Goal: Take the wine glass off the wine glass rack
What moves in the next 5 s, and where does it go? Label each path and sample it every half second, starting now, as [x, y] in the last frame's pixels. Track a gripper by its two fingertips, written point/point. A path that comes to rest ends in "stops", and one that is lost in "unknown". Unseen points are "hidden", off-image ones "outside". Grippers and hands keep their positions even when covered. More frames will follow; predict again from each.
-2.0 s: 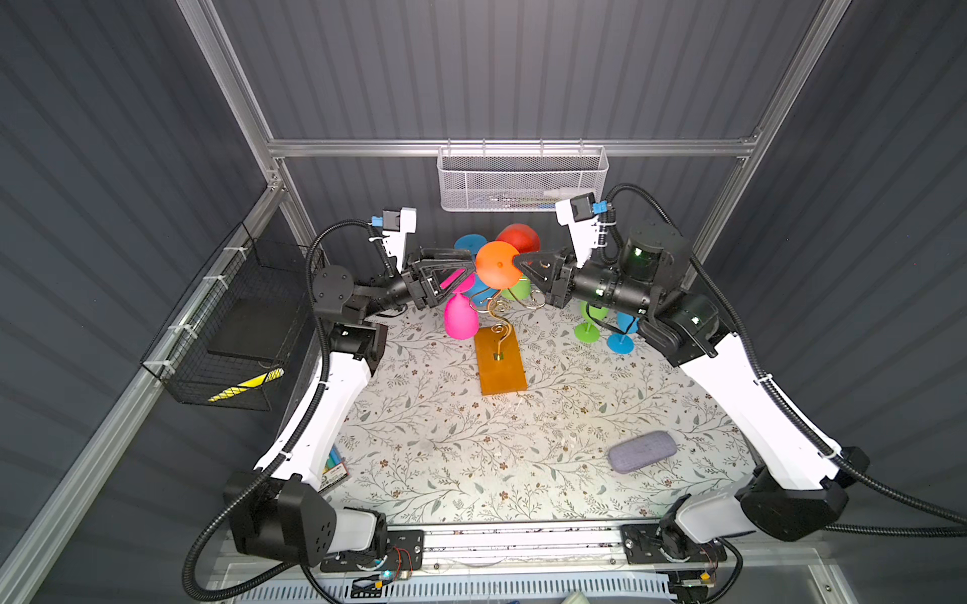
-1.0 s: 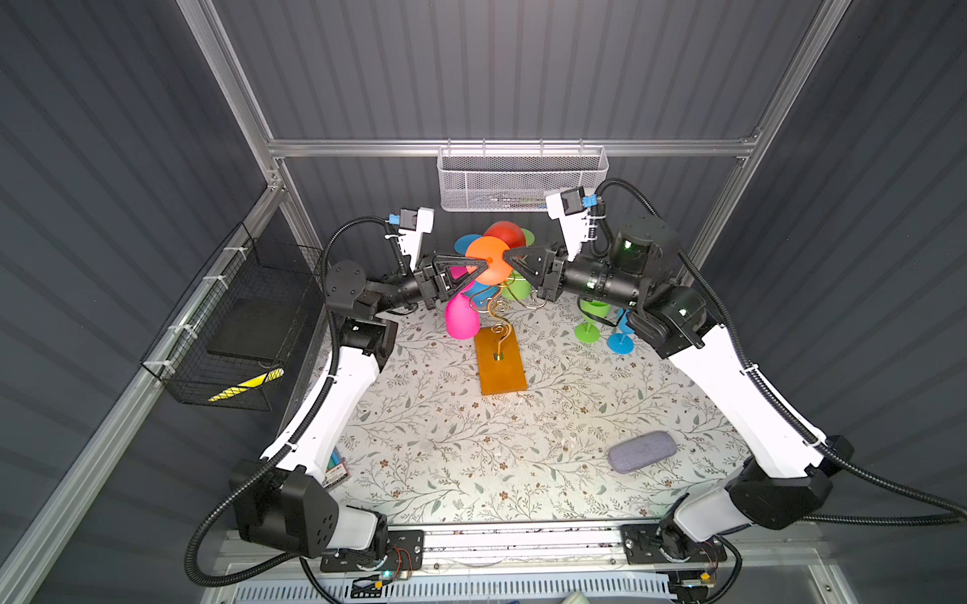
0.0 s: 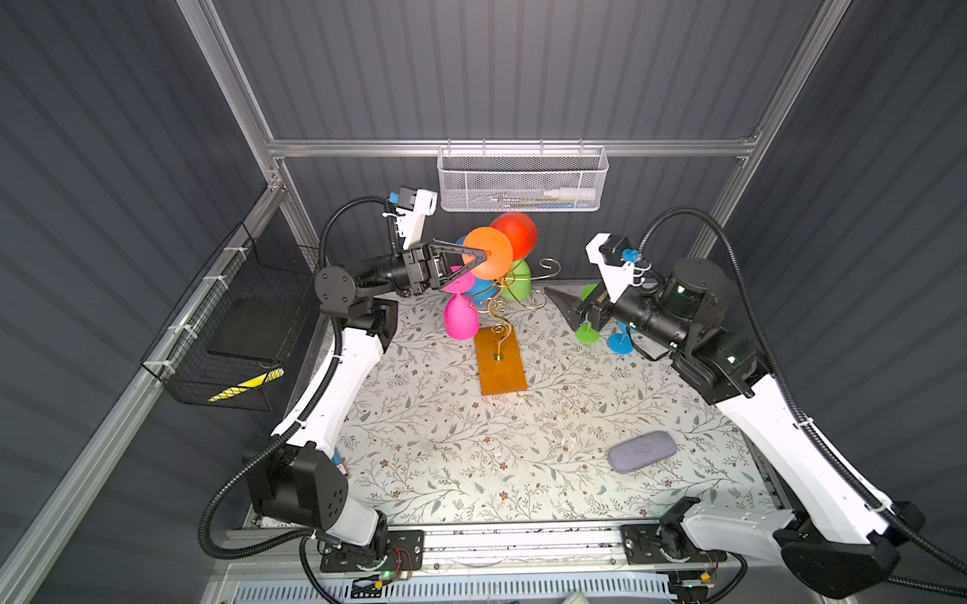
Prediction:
red-orange wine glass: [503, 243] [502, 244] [501, 245] [499, 246] [499, 249] [519, 251] [534, 251] [533, 257] [518, 269] stops
robot's left gripper: [484, 255]/[484, 255] [484, 255]/[483, 255] [483, 254]/[483, 254] [481, 252]/[480, 252] [484, 250]/[478, 251] [483, 241]/[481, 243] [454, 243]/[476, 260] [472, 239]/[492, 263] [478, 238]/[497, 263] [488, 248]/[491, 253] [479, 245]/[481, 246]
robot's right gripper: [546, 289]/[581, 250] [518, 287]/[545, 236] [501, 270]/[526, 220] [494, 260]/[516, 215] [493, 269]/[512, 230] [521, 278]/[544, 244] [547, 284]/[575, 257] [541, 292]/[567, 267] [528, 303]/[553, 277] [522, 305]/[547, 280] [513, 306]/[548, 270]

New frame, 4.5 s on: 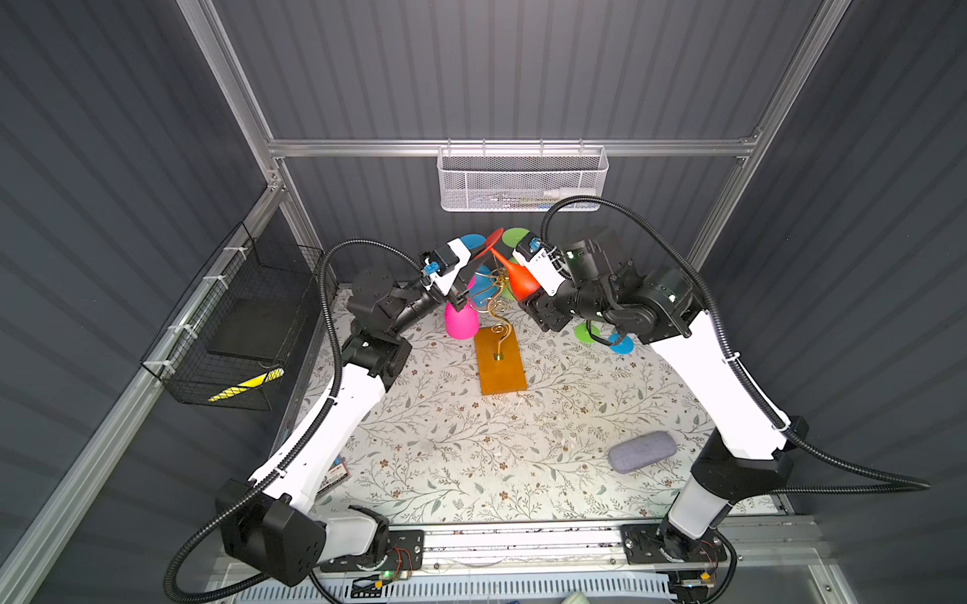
red-orange wine glass: [515, 270] [520, 266] [512, 251] [509, 249] [514, 253] [516, 253] [559, 245] [603, 285] [629, 361] [656, 361] [665, 343]
robot's left gripper: [488, 248]/[491, 253] [479, 245]/[481, 246] [456, 240]/[457, 241] [458, 243]/[459, 243] [464, 246]/[465, 247] [466, 249]/[468, 250] [444, 243]/[477, 254] [401, 241]/[447, 248] [367, 250]/[417, 248] [350, 259]/[400, 253] [347, 264]/[397, 257]
robot's right gripper: [522, 305]/[547, 280] [513, 306]/[548, 270] [564, 300]/[594, 273] [565, 272]/[584, 264] [550, 254]/[563, 251] [549, 254]/[550, 254] [578, 245]/[579, 245] [668, 300]/[670, 300] [658, 361]/[660, 361] [685, 364]/[687, 364] [691, 334]/[693, 335]

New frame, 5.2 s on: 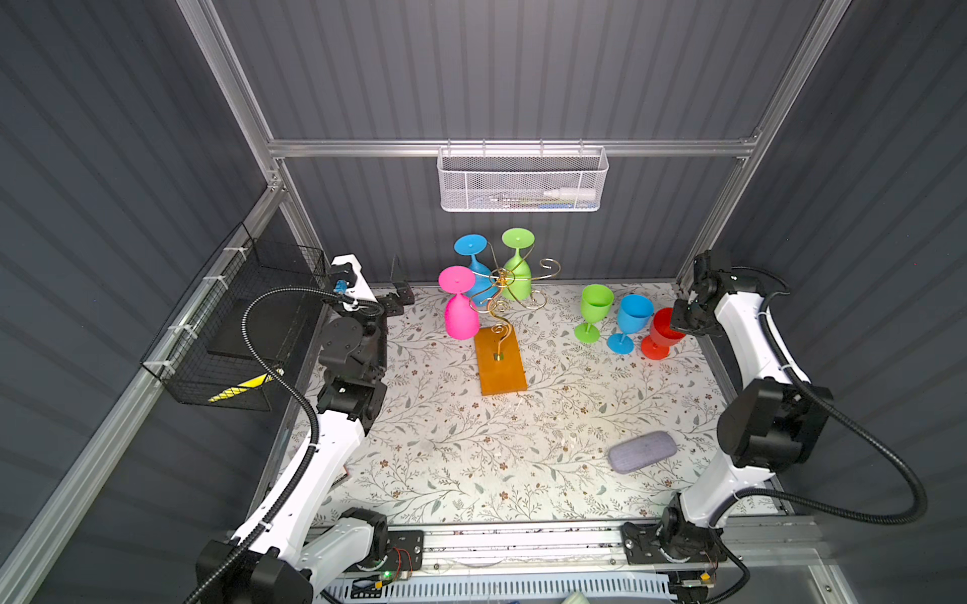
robot's left gripper: [346, 265]/[396, 258] [347, 267]/[397, 261] [348, 268]/[398, 262] [347, 268]/[397, 262] [338, 269]/[379, 257] [371, 281]/[399, 271] [393, 287]/[416, 281] [421, 289]/[432, 283] [431, 284]/[437, 278] [442, 282]/[447, 278] [447, 282]/[450, 280]
robot's right gripper: [686, 330]/[687, 330] [681, 323]/[682, 324] [679, 325]/[685, 326] [679, 313]/[697, 317] [672, 279]/[692, 288] [627, 282]/[645, 287] [601, 296]/[626, 293] [593, 301]/[619, 298] [585, 306]/[610, 302] stops

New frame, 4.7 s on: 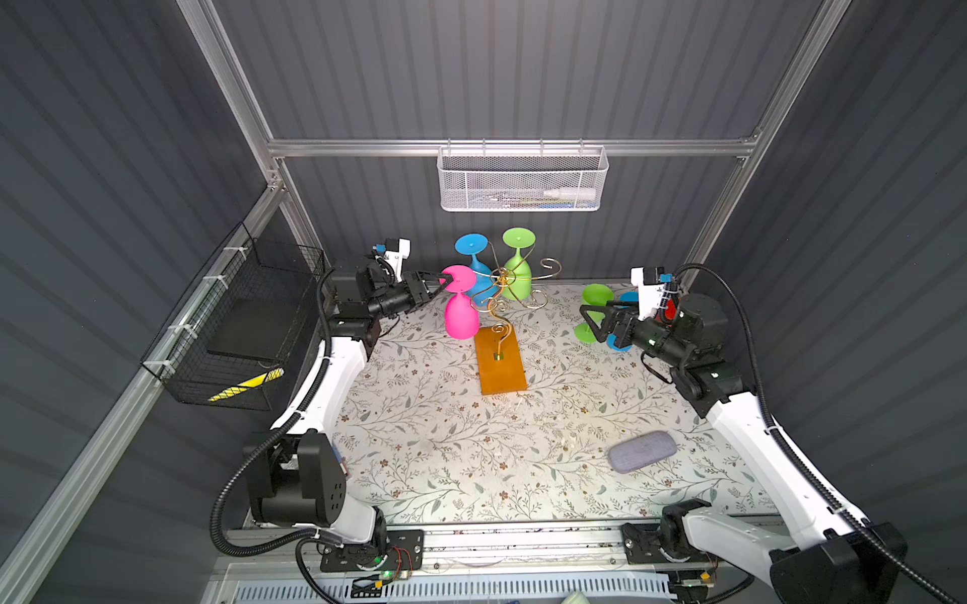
pink wine glass: [461, 304] [459, 293] [455, 291] [450, 288] [445, 281] [445, 278] [446, 278] [447, 276] [450, 276] stops
robot's left gripper: [447, 281]/[451, 278] [447, 280]/[449, 279] [447, 281]/[448, 280] [441, 279]/[442, 279] [437, 275]/[438, 275] [434, 268]/[434, 267] [434, 267]/[435, 267] [435, 265]/[435, 264] [439, 264]/[439, 264] [446, 261]/[446, 261] [449, 263]/[449, 263]

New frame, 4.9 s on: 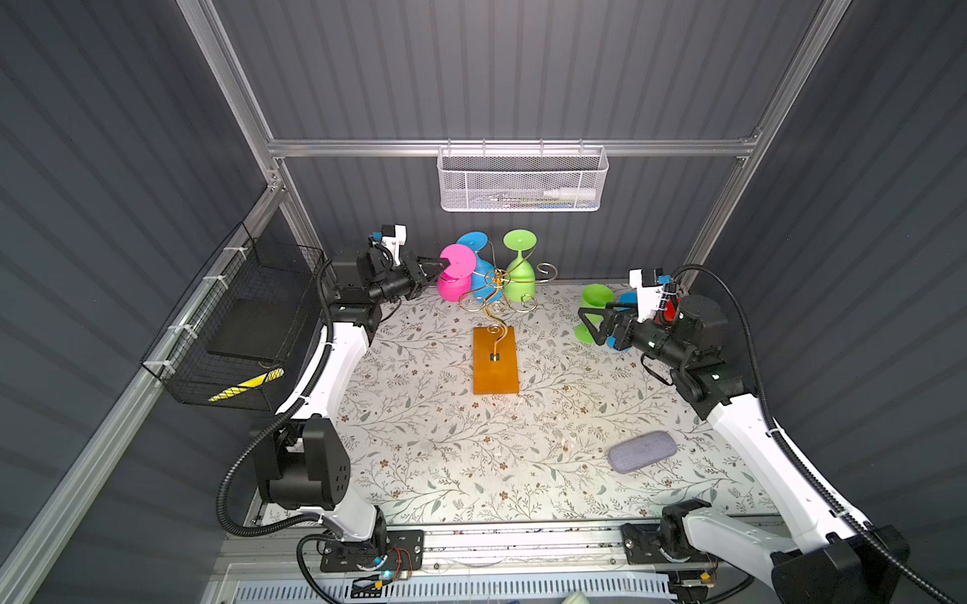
pink wine glass: [456, 273] [459, 277] [461, 284] [456, 291] [435, 294] [410, 274] [390, 248] [418, 235] [454, 237] [485, 250] [490, 253]
robot's left gripper: [448, 262]/[449, 262] [451, 267]/[451, 267] [452, 272]/[452, 271] [447, 280]/[448, 279] [425, 286]/[426, 285] [381, 277]/[381, 276] [371, 244]/[372, 244] [370, 221]/[370, 221] [420, 232]/[420, 231] [458, 246]/[458, 245] [464, 249]/[464, 249]
robot's right gripper: [579, 311]/[606, 305] [580, 312]/[607, 307] [581, 313]/[607, 308] [580, 315]/[607, 309] [581, 315]/[607, 309] [581, 315]/[607, 310] [582, 302]/[609, 294] [579, 294]/[604, 283] [548, 283]/[577, 256] [512, 297]/[537, 252] [497, 287]/[521, 242]

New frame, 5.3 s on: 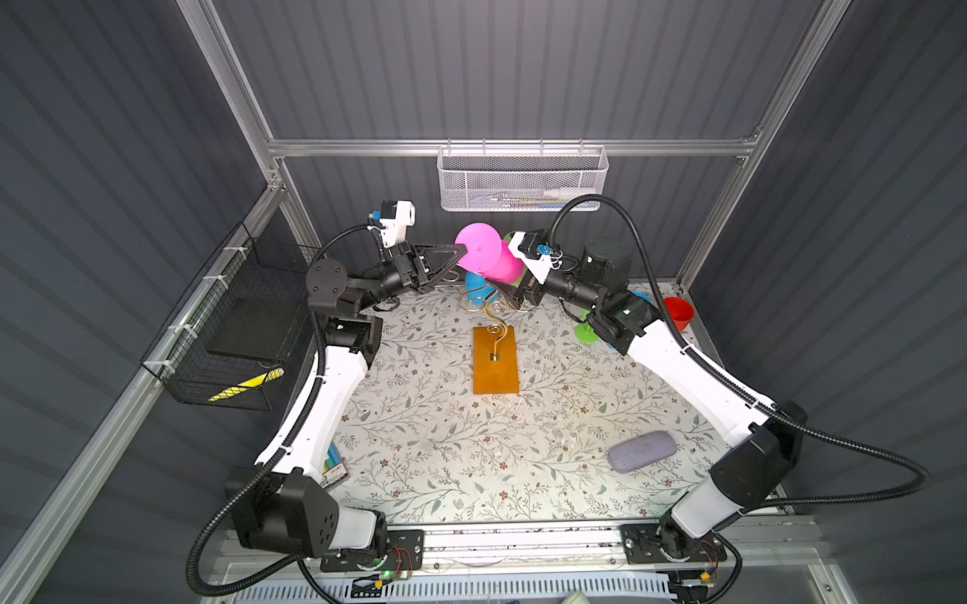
pink wine glass: [493, 255] [493, 254] [493, 252] [501, 251] [525, 258] [541, 261] [540, 263] [531, 269] [522, 276] [520, 272] [520, 266]
robot's left gripper: [466, 250]/[465, 249] [466, 246]/[466, 245] [466, 245]/[466, 245] [469, 247]/[468, 245] [462, 254]/[469, 251] [453, 254]/[469, 269] [471, 247]/[487, 268] [481, 245]/[497, 266] [485, 247]/[495, 260] [487, 255]/[489, 257] [471, 251]/[473, 252]
robot's right gripper: [486, 280]/[510, 236] [482, 278]/[505, 236] [481, 273]/[502, 235] [490, 279]/[511, 247] [525, 287]/[549, 259] [543, 298]/[567, 274] [539, 298]/[564, 277] [527, 308]/[551, 286] [523, 315]/[546, 293] [519, 314]/[548, 289] [540, 309]/[570, 283]

